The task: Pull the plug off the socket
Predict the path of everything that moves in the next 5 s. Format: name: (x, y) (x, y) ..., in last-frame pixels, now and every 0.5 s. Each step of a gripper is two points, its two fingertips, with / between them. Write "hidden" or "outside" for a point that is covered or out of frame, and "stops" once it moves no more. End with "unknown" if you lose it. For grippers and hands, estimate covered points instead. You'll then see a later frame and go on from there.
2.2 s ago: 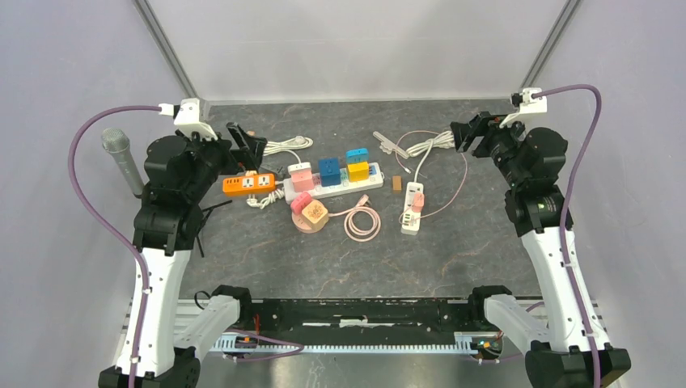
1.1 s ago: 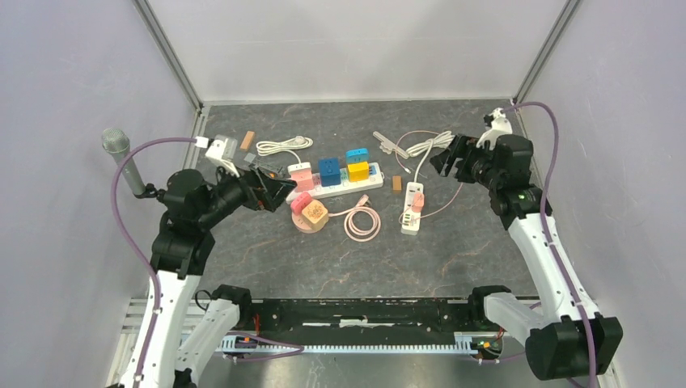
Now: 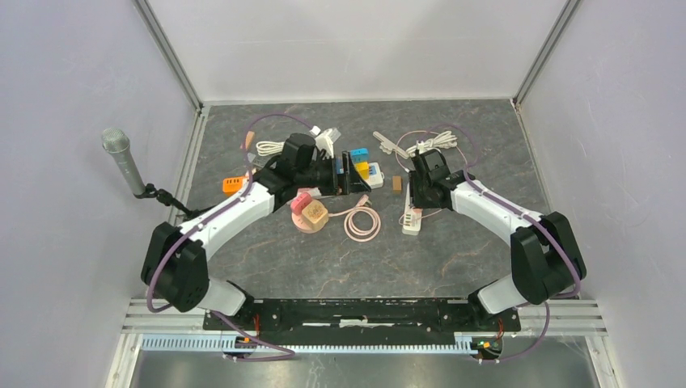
salmon charger plug with cable: (417, 203) (420, 205) (423, 209) (424, 209) (428, 210) (429, 210) hidden hidden (494, 171) (489, 177) (481, 176)
robot's left gripper: (352, 190)/(370, 189) (380, 196)/(395, 195) (396, 190)/(411, 189) (414, 195)/(424, 194) (413, 202)/(418, 202) (415, 205)/(422, 204) (409, 203)/(422, 203) (391, 165)/(413, 163) (343, 157)/(374, 159) (302, 157)/(335, 158) (293, 165)/(325, 166)
robot's right gripper: (414, 203)/(426, 203) (419, 205)/(428, 204) (416, 202)/(435, 200) (422, 203)/(434, 202) (425, 204)/(434, 203) (424, 198)/(433, 198) (448, 180)/(458, 180) (491, 154)/(502, 156) (494, 171)/(502, 174) (483, 161)/(509, 168) (454, 143)/(479, 147)

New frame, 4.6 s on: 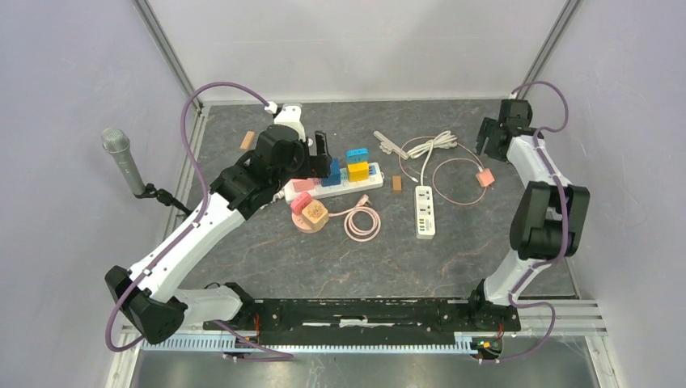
flat bright pink plug: (301, 201) (301, 201) (301, 201) (301, 201) (301, 203) (321, 219) (329, 227) (327, 226) (324, 224) stops
round pink socket: (308, 217) (308, 217) (308, 217) (308, 217) (308, 218) (329, 232) (336, 238) (334, 237) (332, 234) (332, 232) (332, 229)
robot's left gripper: (297, 157)/(330, 158) (295, 166)/(326, 166) (289, 171)/(320, 168) (248, 177)/(276, 161) (243, 182)/(271, 165) (263, 195)/(289, 181) (292, 217)/(316, 208) (297, 237)/(318, 230) (300, 238)/(315, 231) (309, 235)/(318, 230) (315, 229)/(317, 228)
robot's right gripper: (482, 153)/(509, 161) (414, 170)/(435, 170) (353, 214)/(372, 207) (305, 216)/(325, 196) (306, 220)/(319, 205) (336, 239)/(345, 223) (343, 251)/(355, 225) (342, 245)/(350, 227) (336, 241)/(345, 224) (334, 238)/(344, 222) (334, 234)/(344, 219)

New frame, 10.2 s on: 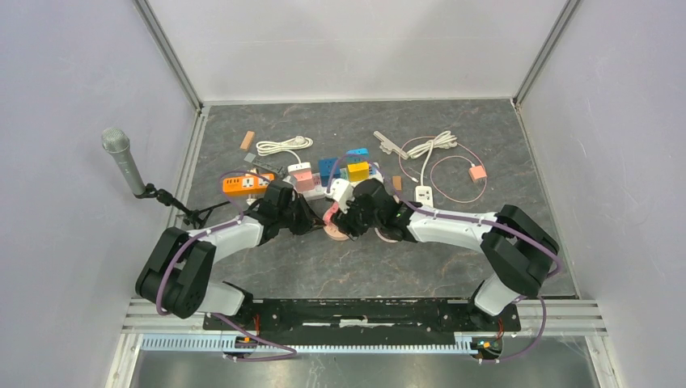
tan cube adapter: hidden hidden hidden (339, 222) (336, 213) hidden hidden (478, 217) hidden (470, 207) (475, 203)
robot's left gripper: (322, 226)/(324, 225) (320, 227)/(322, 226) (319, 227)/(321, 226) (315, 229)/(317, 228) (312, 229)/(314, 229) (293, 224)/(298, 222) (263, 195)/(292, 188) (259, 197)/(289, 190) (265, 197)/(295, 192) (298, 199)/(324, 199) (322, 216)/(338, 218)
robot's right gripper: (339, 229)/(348, 213) (336, 233)/(346, 216) (335, 233)/(345, 217) (333, 230)/(344, 216) (329, 225)/(339, 210) (367, 188)/(384, 178) (468, 180)/(489, 185) (473, 211)/(493, 216) (460, 210)/(489, 214) (439, 193)/(468, 194) (371, 210)/(383, 207)

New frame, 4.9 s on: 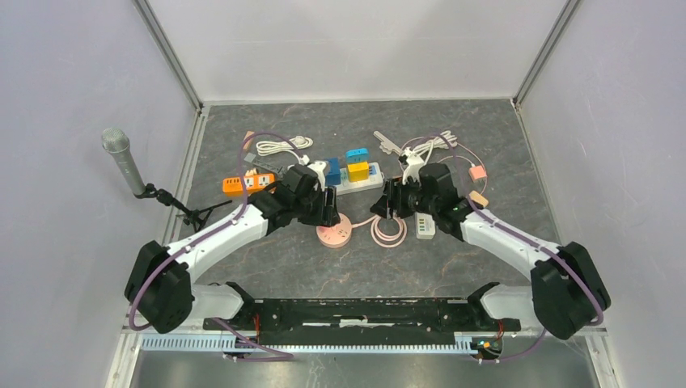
robot's left gripper: (322, 216)/(339, 219) (330, 217)/(333, 217) (323, 218)/(343, 221) (328, 219)/(335, 221) (324, 222)/(338, 224) (327, 227)/(332, 228) (327, 229)/(332, 230) stops
robot's right gripper: (372, 208)/(386, 204) (357, 223)/(367, 222) (356, 224)/(366, 224) (356, 225)/(365, 225) (350, 229)/(362, 228) (351, 234)/(361, 231) (349, 233)/(358, 230) (348, 231)/(356, 227) (347, 231)/(355, 227) stops

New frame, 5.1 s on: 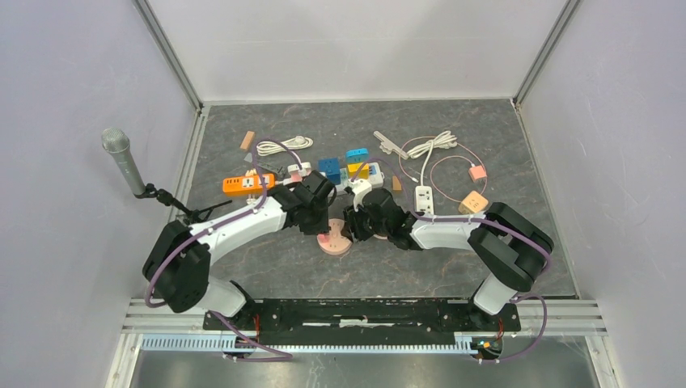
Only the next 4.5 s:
flat bright pink plug: (325, 232) (323, 232) (330, 222) (321, 220) (301, 224) (301, 234) (295, 240) stops
robot's left gripper: (322, 232)/(328, 231) (321, 233)/(326, 233) (330, 226)/(335, 226) (319, 224)/(324, 224) (301, 229)/(305, 227) (297, 239)/(306, 234) (274, 248)/(298, 235) (280, 209)/(305, 196) (293, 169)/(316, 156) (303, 154)/(326, 140)
robot's right gripper: (343, 233)/(351, 228) (342, 234)/(350, 228) (342, 235)/(350, 227) (341, 233)/(350, 225) (357, 223)/(370, 214) (358, 218)/(372, 209) (359, 217)/(375, 208) (366, 182)/(393, 172) (371, 139)/(390, 122) (355, 159)/(362, 141)

